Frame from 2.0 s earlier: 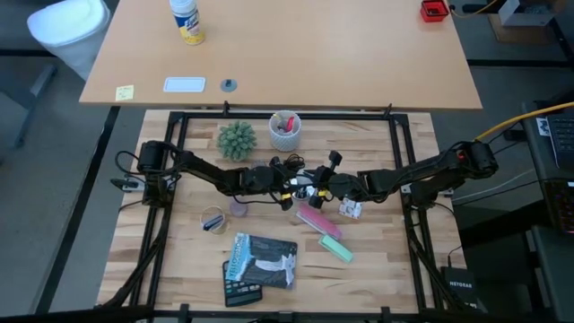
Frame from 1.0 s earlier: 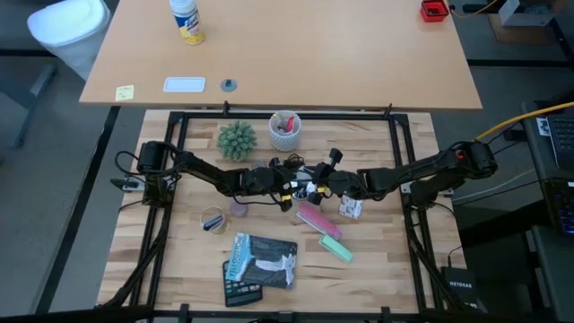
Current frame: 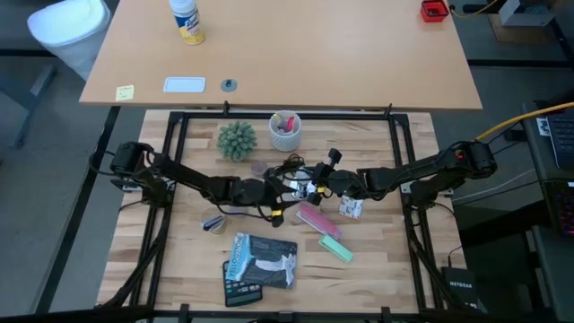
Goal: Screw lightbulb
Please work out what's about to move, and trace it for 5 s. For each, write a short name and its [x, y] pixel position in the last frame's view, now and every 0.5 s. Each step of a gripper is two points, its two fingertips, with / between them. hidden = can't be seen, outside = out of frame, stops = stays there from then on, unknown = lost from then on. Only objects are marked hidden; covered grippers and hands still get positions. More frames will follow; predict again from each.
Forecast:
robot's left gripper: [298, 191]/[300, 200] [302, 188]/[305, 197] [301, 181]/[304, 190] [300, 179]/[304, 188] [295, 174]/[300, 182] [295, 177]/[299, 185] [299, 189]/[302, 198] [298, 180]/[302, 188] [296, 175]/[300, 183] [293, 178]/[297, 186] [284, 172]/[290, 178]

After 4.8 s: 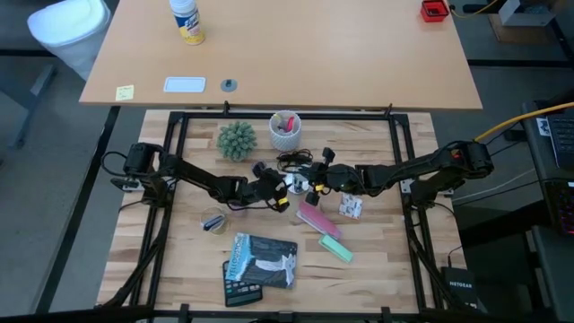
robot's left gripper: [286, 176]/[291, 183] [283, 169]/[289, 175] [292, 175]/[297, 181] [293, 175]/[299, 182] [294, 173]/[300, 180] [294, 183]/[299, 190] [303, 193]/[304, 196] [304, 186]/[304, 186] [301, 181]/[301, 181] [298, 176]/[298, 176] [297, 170]/[297, 170]

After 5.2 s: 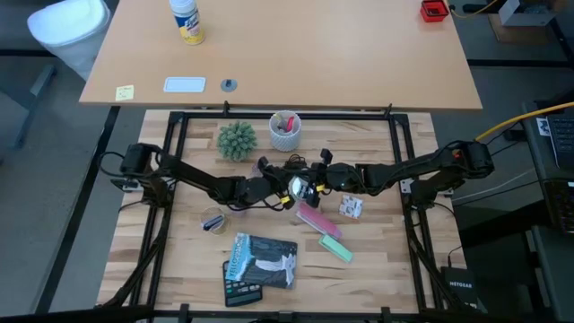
robot's left gripper: [297, 173]/[297, 173] [298, 188]/[298, 188] [299, 188]/[299, 188] [304, 185]/[304, 185] [302, 179]/[302, 179] [298, 174]/[298, 174] [298, 181]/[298, 181] [300, 188]/[300, 189] stops

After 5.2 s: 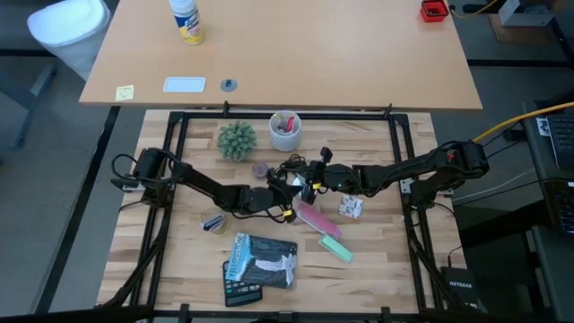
robot's left gripper: [303, 187]/[303, 188] [302, 182]/[302, 182] [299, 178]/[299, 178] [299, 178]/[299, 178] [298, 175]/[298, 175] [296, 171]/[296, 171] [299, 195]/[299, 195] [301, 185]/[301, 185] [301, 180]/[301, 180] [295, 174]/[295, 174] [297, 181]/[297, 181]

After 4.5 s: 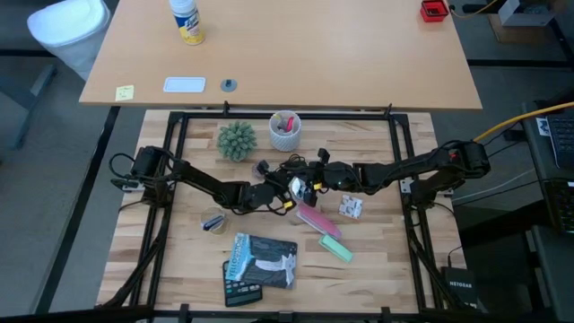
white light bulb: [297, 184] [298, 184] [298, 184] [299, 184] [299, 184] [299, 184] [300, 185] [299, 184] [298, 184] [300, 180] [309, 170]
robot's left gripper: [295, 174]/[295, 174] [297, 181]/[297, 181] [304, 193]/[304, 193] [303, 183]/[303, 183] [298, 176]/[298, 176] [298, 178]/[298, 178] [300, 195]/[300, 195] [305, 190]/[305, 190] [302, 181]/[302, 181] [296, 172]/[296, 172] [297, 178]/[297, 178]

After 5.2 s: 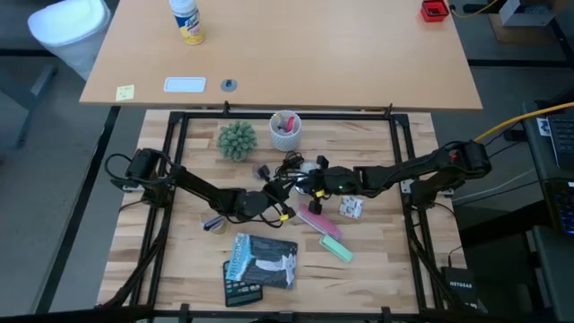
robot's left gripper: [297, 178]/[297, 178] [305, 190]/[305, 190] [286, 172]/[286, 172] [303, 186]/[303, 186] [303, 185]/[303, 185] [302, 177]/[302, 177] [302, 173]/[302, 173] [300, 167]/[300, 167] [297, 160]/[297, 160] [302, 182]/[302, 182] [299, 174]/[299, 174]
robot's right gripper: [295, 185]/[295, 184] [328, 152]/[328, 150] [369, 146]/[369, 145] [351, 157]/[351, 156] [330, 159]/[331, 158] [319, 163]/[320, 162] [317, 168]/[318, 166] [315, 174]/[315, 172] [315, 173]/[316, 172] [319, 162]/[320, 161] [316, 168]/[317, 167]

